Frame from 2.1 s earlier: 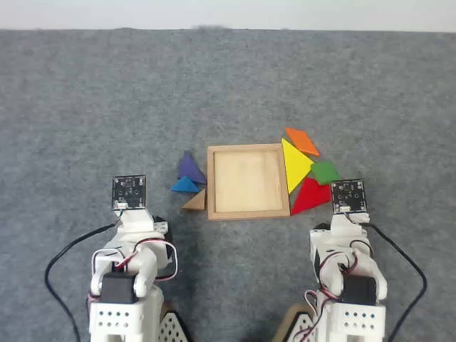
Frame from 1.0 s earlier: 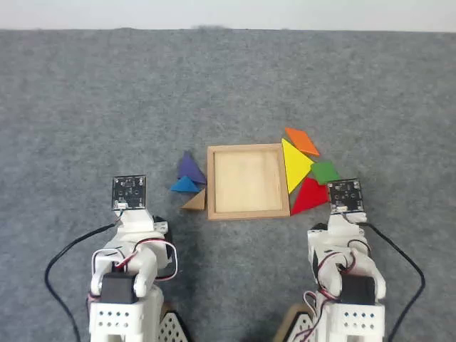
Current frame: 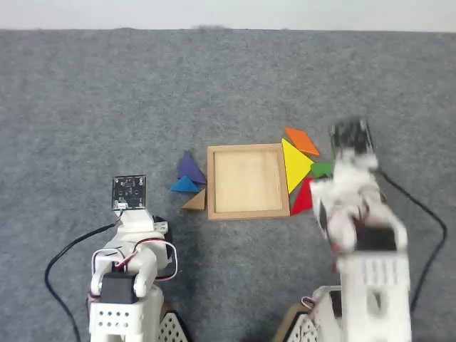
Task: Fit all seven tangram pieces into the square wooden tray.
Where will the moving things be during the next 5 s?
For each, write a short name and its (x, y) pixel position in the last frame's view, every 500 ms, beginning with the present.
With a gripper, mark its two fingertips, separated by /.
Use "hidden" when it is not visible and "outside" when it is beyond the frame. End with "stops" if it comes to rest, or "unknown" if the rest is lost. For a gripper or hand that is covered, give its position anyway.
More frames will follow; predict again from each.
red large triangle: (313, 195) (313, 195) (313, 195) (316, 192) (318, 191) (320, 189) (323, 185) (326, 179) (328, 177) (330, 182) (345, 180)
right gripper: (329, 202)/(336, 200) (312, 185)/(329, 190) (302, 180)/(331, 191) (309, 175)/(335, 187) (310, 174)/(336, 186) (312, 173)/(337, 185) (315, 170)/(337, 182) (318, 164)/(338, 178) (321, 162)/(340, 177) (322, 169)/(341, 182) (328, 177)/(354, 182)

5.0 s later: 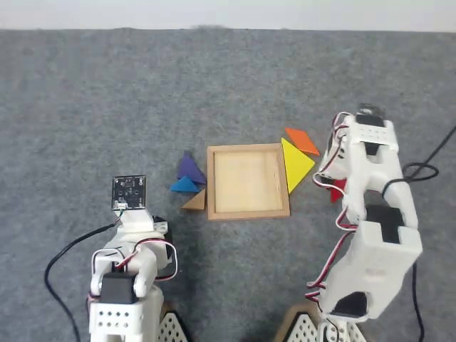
red large triangle: (345, 180) (345, 180) (345, 179) (345, 179) (345, 178) (350, 176) (356, 179) (356, 179) (353, 173) (350, 168) (342, 166)
right gripper: (328, 177)/(354, 182) (338, 170)/(362, 171) (335, 168)/(361, 171) (332, 166)/(359, 172) (328, 164)/(358, 172) (336, 164)/(363, 172) (353, 165)/(378, 173) (350, 159)/(375, 169) (335, 157)/(363, 164) (321, 155)/(352, 160) (322, 155)/(346, 159)

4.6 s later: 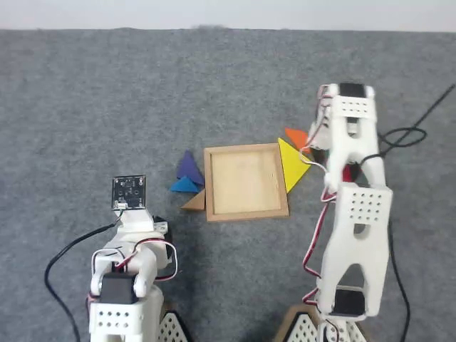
red large triangle: (349, 167) (340, 166) (326, 170) (294, 190) (269, 189) (245, 183) (243, 182) (237, 184) (229, 185) (225, 185) (224, 185)
right gripper: (318, 155)/(350, 159) (323, 155)/(345, 159) (320, 160)/(334, 163) (288, 179)/(301, 178) (263, 180)/(276, 177) (238, 176)/(252, 173) (234, 174)/(251, 171) (229, 173)/(249, 169) (227, 176)/(248, 170) (234, 181)/(254, 175) (269, 175)/(290, 170)

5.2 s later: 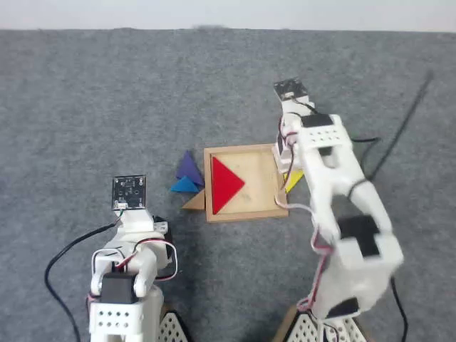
yellow large triangle: (293, 164) (293, 164) (293, 164) (293, 164) (294, 165) (297, 165) (304, 173) (308, 179) (304, 183) stops
right gripper: (284, 172)/(306, 167) (285, 167)/(306, 162) (283, 167)/(305, 162) (281, 168)/(304, 162) (281, 168)/(304, 162) (284, 168)/(306, 162) (292, 174)/(311, 170) (297, 179)/(311, 175) (292, 167)/(305, 163) (289, 175)/(308, 170) (289, 185)/(313, 179)

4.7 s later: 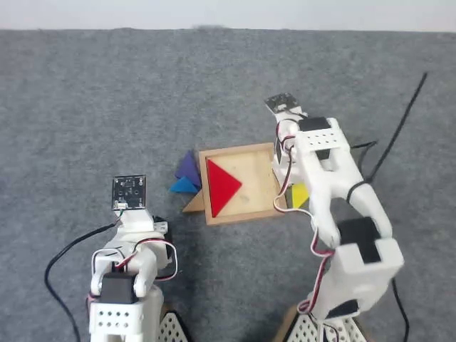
yellow large triangle: (301, 184) (303, 183) (305, 182) (307, 181) (307, 180) (307, 180) (308, 179) (310, 179) (310, 180) (308, 190) (306, 208)
right gripper: (289, 185)/(312, 179) (290, 186)/(314, 179) (292, 187)/(316, 180) (293, 186)/(317, 180) (296, 182)/(318, 177) (294, 177)/(316, 172) (294, 182)/(317, 177) (300, 177)/(321, 174) (303, 175)/(324, 172) (296, 186)/(320, 182) (291, 208)/(317, 202)

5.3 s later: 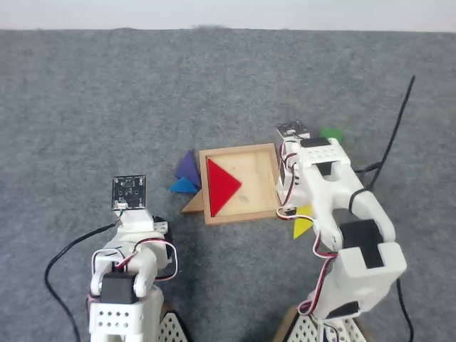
yellow large triangle: (306, 212) (309, 214) (314, 218) (327, 221) (333, 213) (332, 203) (330, 198) (328, 193) (325, 188) (320, 183) (315, 177)
right gripper: (291, 212)/(318, 206) (294, 211)/(321, 207) (304, 211)/(328, 209) (321, 219)/(341, 218) (323, 212)/(346, 214) (318, 204)/(343, 206) (315, 201)/(339, 202) (314, 199)/(337, 200) (313, 195)/(334, 195) (311, 189)/(331, 189) (310, 184)/(328, 183)

